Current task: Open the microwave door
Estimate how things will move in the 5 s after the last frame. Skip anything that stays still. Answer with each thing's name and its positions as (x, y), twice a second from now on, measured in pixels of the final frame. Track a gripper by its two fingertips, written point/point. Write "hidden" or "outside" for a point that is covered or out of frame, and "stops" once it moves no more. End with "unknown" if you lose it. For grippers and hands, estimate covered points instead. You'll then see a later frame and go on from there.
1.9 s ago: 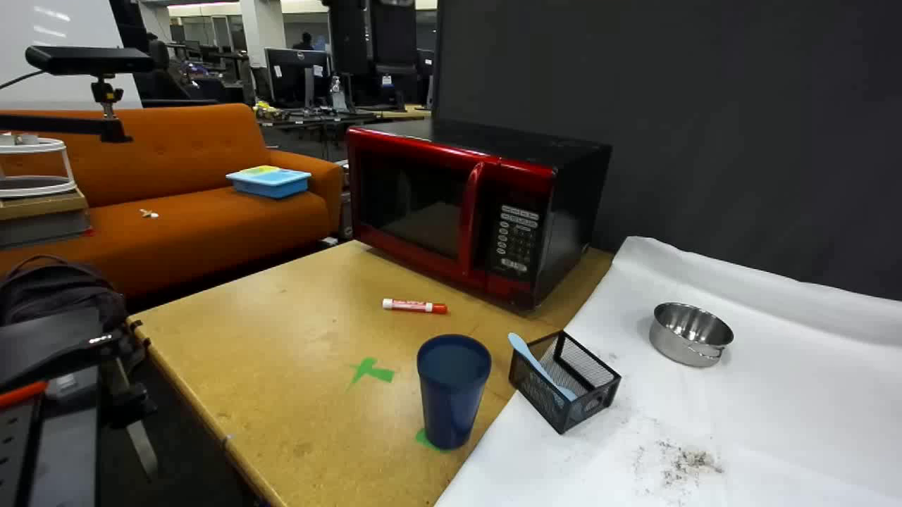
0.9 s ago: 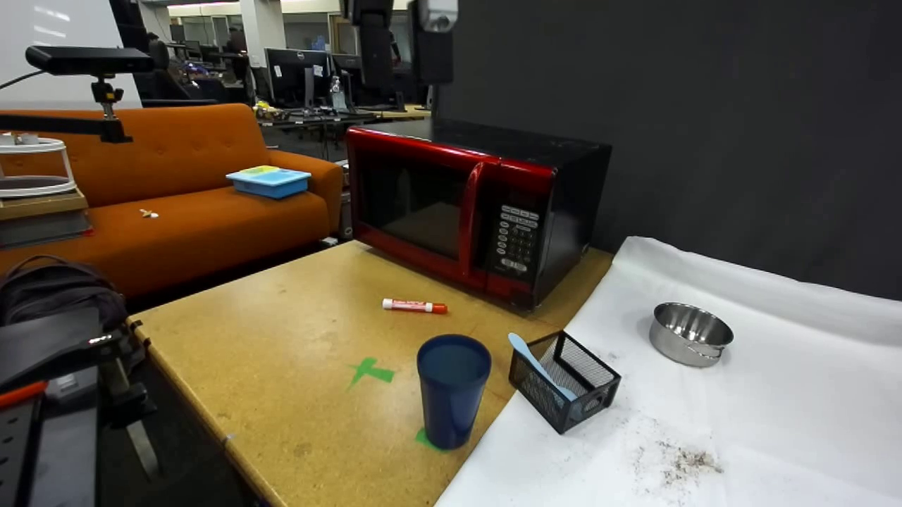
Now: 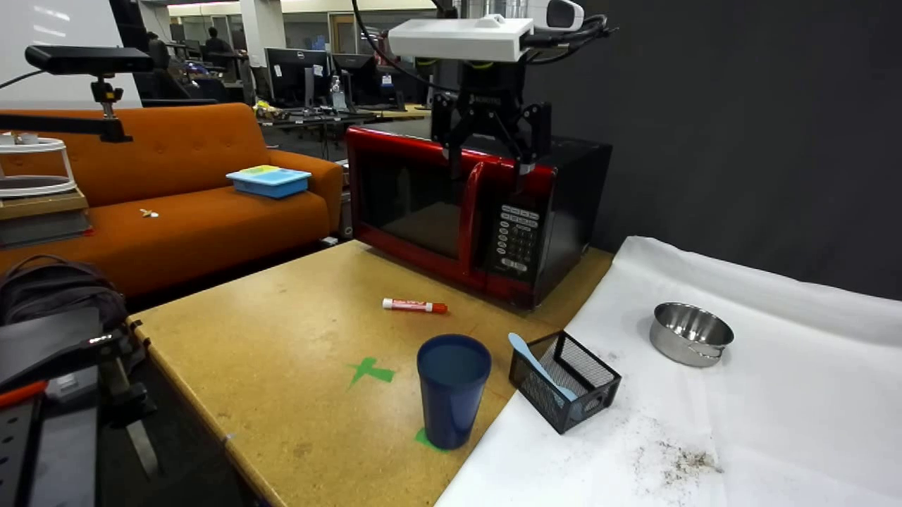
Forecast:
gripper: (517, 189)/(458, 178) (499, 189)/(448, 178) (486, 179)/(439, 173) (486, 181)/(439, 175) (489, 206)/(446, 197) (489, 220)/(449, 207) (481, 219)/(455, 210) (478, 221)/(465, 217) (478, 221)/(466, 217) (474, 221)/(463, 217) (461, 272)/(450, 266)

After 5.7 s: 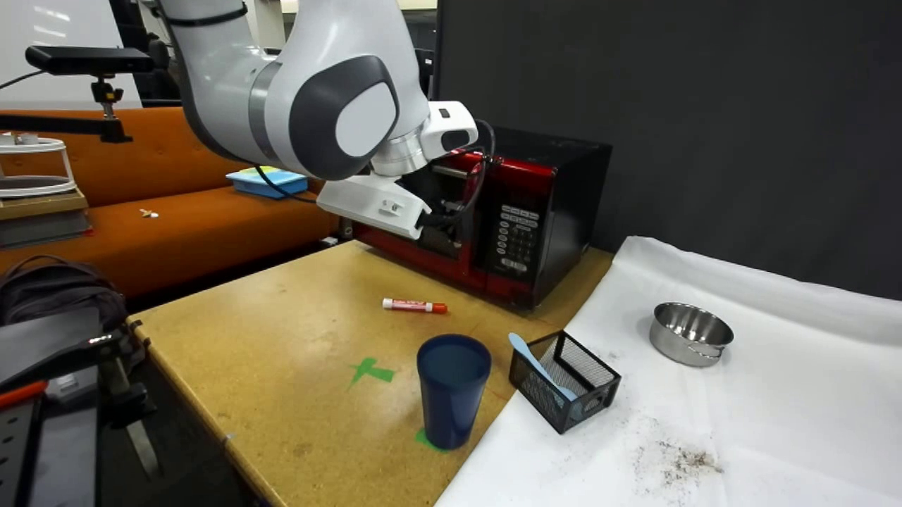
gripper: (455, 248)/(421, 238) (484, 234)/(436, 220) (495, 224)/(448, 212) (491, 220)/(446, 209) (491, 219)/(454, 209) (479, 220)/(464, 216) (478, 220)/(465, 217) (477, 221)/(464, 217) (462, 236)/(444, 229) (470, 253)/(428, 235) (468, 270)/(420, 253)

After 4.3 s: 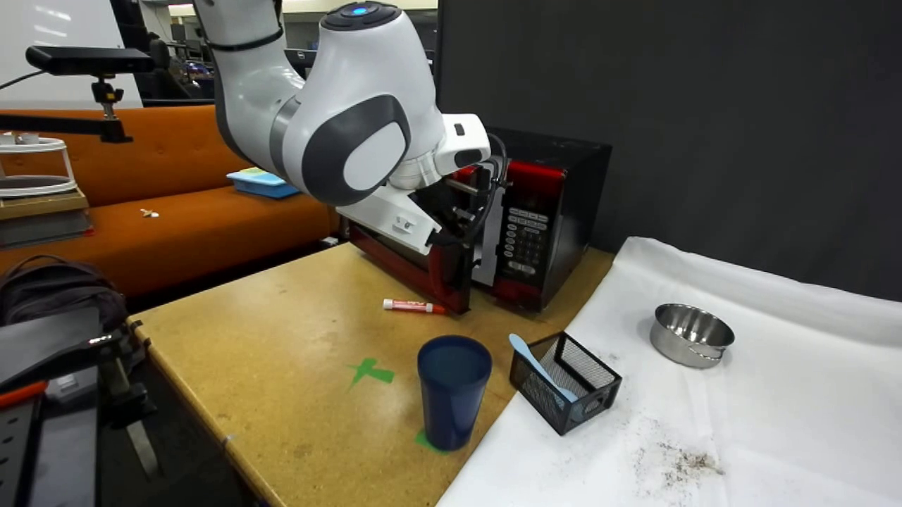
red microwave door: (410, 215) (410, 215) (410, 215) (410, 215) (410, 215) (410, 215) (410, 215) (403, 218) (364, 228) (324, 233) (297, 232)
gripper: (465, 246)/(434, 233) (466, 262)/(420, 245) (500, 266)/(448, 250) (525, 245)/(472, 225) (521, 156)/(471, 145) (498, 140)/(455, 131) (493, 170)/(457, 159) (461, 181)/(432, 170) (419, 217)/(397, 204) stops

